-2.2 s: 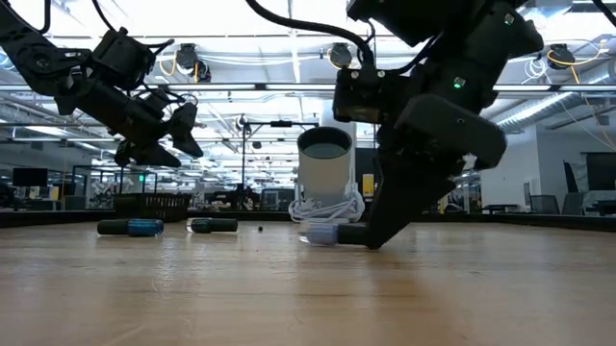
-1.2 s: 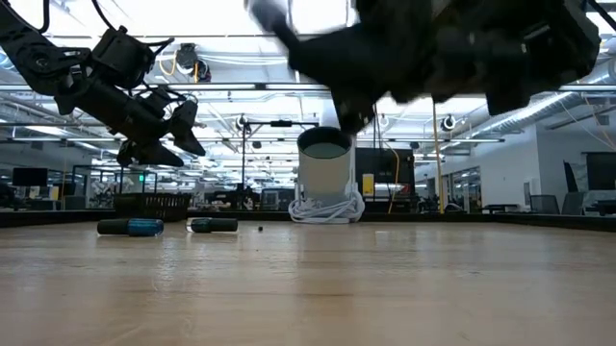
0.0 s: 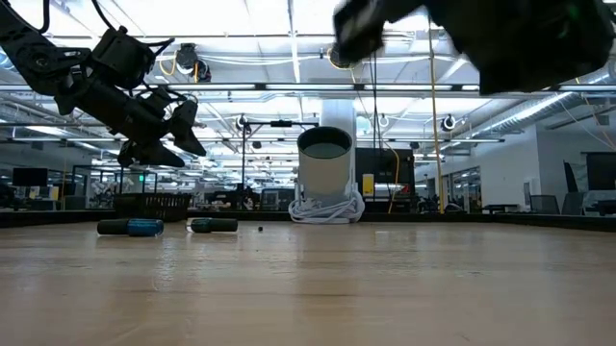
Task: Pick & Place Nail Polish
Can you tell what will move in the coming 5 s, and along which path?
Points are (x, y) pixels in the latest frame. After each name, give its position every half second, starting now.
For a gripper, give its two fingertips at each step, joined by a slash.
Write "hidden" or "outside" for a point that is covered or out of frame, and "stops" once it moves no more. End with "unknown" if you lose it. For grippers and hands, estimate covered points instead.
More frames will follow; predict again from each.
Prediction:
lavender nail polish bottle: hidden hidden (343, 106) (345, 109) (345, 109) (345, 109) (345, 109) (344, 109) (335, 108) (266, 121) (190, 154)
robot's left gripper: (187, 165)/(206, 154) (187, 165)/(206, 154) (213, 154)/(225, 133) (257, 123)/(264, 92) (322, 100)/(330, 63) (334, 121)/(349, 91) (335, 116)/(350, 88) (341, 105)/(346, 95) (340, 100)/(343, 95) (271, 102)/(274, 99) (189, 150)/(193, 150)
robot's right gripper: outside (311, 167)/(311, 168) (359, 120)/(361, 118) (360, 123)/(361, 119) (360, 123)/(361, 119) (360, 122)/(361, 119) (360, 122)/(361, 119) (359, 122)/(360, 119) (357, 124)/(361, 118) (350, 126)/(361, 121) (349, 123)/(359, 119)

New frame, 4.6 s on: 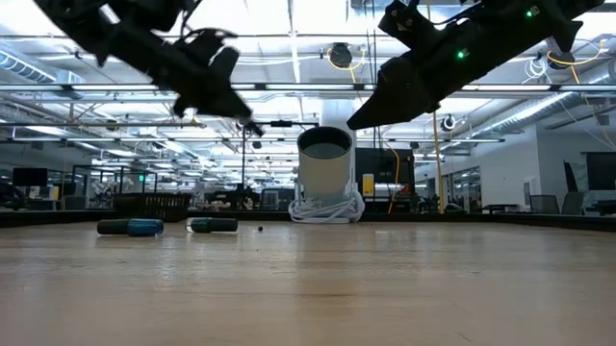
lavender nail polish bottle: (249, 125) (175, 161) (143, 177) hidden hidden hidden hidden hidden hidden hidden hidden
robot's left gripper: (253, 112)/(257, 110) (179, 154)/(184, 154) (143, 171)/(151, 171) (140, 170)/(150, 171) (133, 171)/(158, 171) (166, 162)/(188, 159) (197, 149)/(214, 143) (199, 148)/(215, 140) (200, 147)/(216, 139) (200, 147)/(216, 139) (212, 155)/(221, 146)
robot's right gripper: (350, 125)/(361, 120) (348, 121)/(359, 118) (346, 119)/(358, 116) (346, 119)/(358, 116) (344, 118)/(355, 116) (297, 131)/(309, 135) (232, 195)/(246, 196) (225, 226)/(239, 223) (223, 212)/(237, 211) (216, 207)/(232, 206) (217, 199)/(233, 199)

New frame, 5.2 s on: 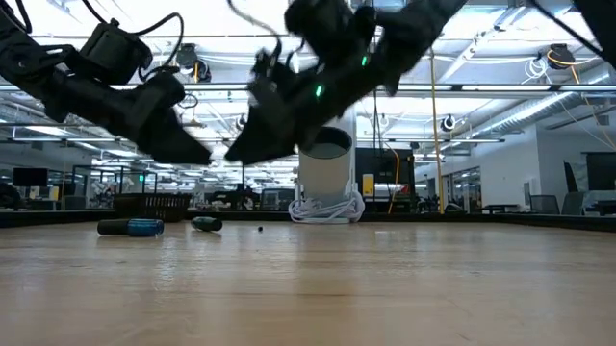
dark green nail polish bottle: (206, 224) (206, 224) (210, 225) (211, 225) (209, 225) (211, 225) (233, 225) (247, 225) (251, 224) (254, 224) (261, 224)
tiny black piece: (260, 229) (260, 229) (260, 229) (260, 229) (260, 229) (259, 229) (255, 229) (250, 229) (244, 229) (237, 229) (234, 229)
robot's left gripper: (215, 160)/(215, 150) (195, 186)/(189, 191) (215, 205)/(212, 213) (231, 202)/(226, 208) (223, 186)/(232, 179) (199, 219)/(208, 217) (199, 230)/(208, 231) (213, 224)/(201, 233) (255, 207)/(260, 206) (261, 197)/(253, 209) (253, 211)/(240, 218)
robot's right gripper: (228, 160)/(243, 164) (240, 88)/(251, 100) (236, 74)/(246, 89) (237, 64)/(245, 81) (237, 64)/(245, 81) (238, 66)/(247, 83) (256, 57)/(261, 77) (273, 54)/(274, 74) (273, 54)/(274, 73) (273, 53)/(274, 73) (276, 57)/(277, 76)

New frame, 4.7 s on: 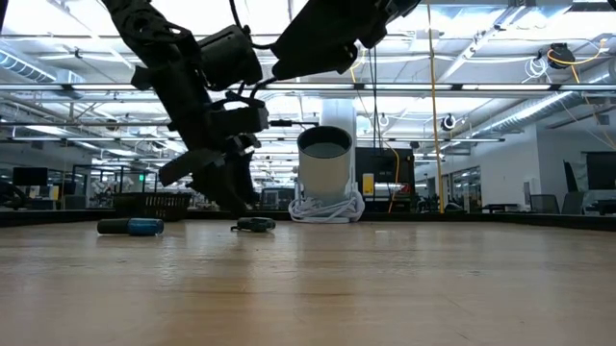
dark green nail polish bottle: (256, 224) (265, 225) (271, 225) (274, 224) (262, 213) (231, 177) (200, 140) hidden hidden hidden hidden
robot's left gripper: (255, 205)/(244, 215) (254, 223)/(240, 231) (250, 246)/(240, 251) (246, 249)/(245, 250) (256, 224)/(256, 224) (232, 148)/(231, 146) (208, 139)/(208, 137) (173, 196)/(176, 196) (151, 197)/(155, 197) (146, 179)/(157, 180) (180, 148)/(181, 133)
robot's right gripper: (273, 53)/(274, 73) (276, 57)/(277, 76) (279, 61)/(279, 80) (280, 62)/(281, 82) (318, 79)/(316, 98) (326, 58)/(323, 81) (324, 55)/(321, 79) (321, 61)/(319, 83) stops

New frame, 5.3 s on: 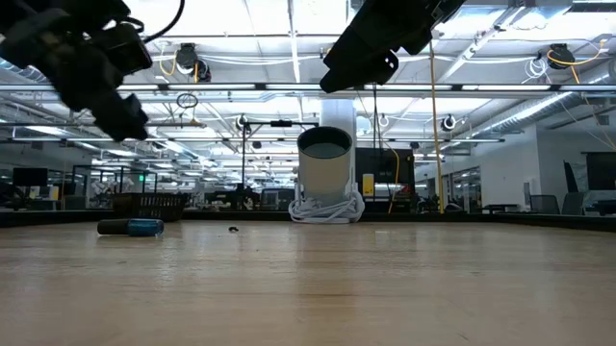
blue nail polish bottle: (131, 228) (131, 228) (131, 228) (131, 228) (131, 228) (131, 228) (143, 228) hidden hidden hidden (159, 51)
robot's left gripper: (151, 135)/(139, 120) (103, 191)/(86, 188) (117, 203)/(103, 204) (126, 208)/(112, 211) (126, 232)/(112, 237) (128, 233)/(114, 237) (113, 253)/(105, 256) (137, 215)/(134, 215) outside outside outside

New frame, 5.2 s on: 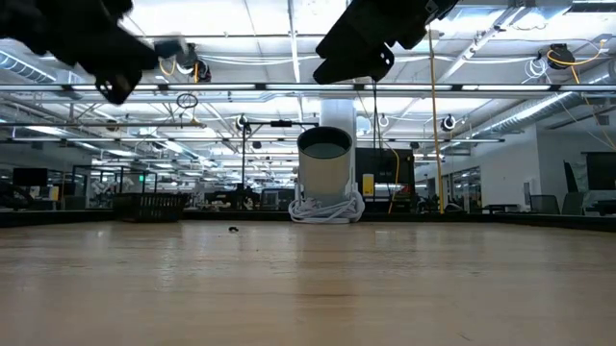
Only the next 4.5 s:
blue nail polish bottle: (159, 51) (156, 95) (152, 140) hidden hidden hidden hidden hidden hidden hidden
robot's left gripper: (149, 38)/(145, 32) (178, 130)/(180, 128) (146, 147)/(149, 146) (156, 176)/(161, 176) (147, 178)/(161, 178) (159, 148)/(170, 138) (141, 102)/(139, 84) (145, 94)/(134, 78) stops
robot's right gripper: (317, 55)/(316, 78) (314, 51)/(313, 75) (314, 51)/(313, 75) (314, 51)/(313, 75) (315, 51)/(313, 74) (325, 34)/(320, 58) (378, 23)/(379, 42) (432, 11)/(428, 33) (472, 5)/(459, 26) (543, 4)/(507, 28)

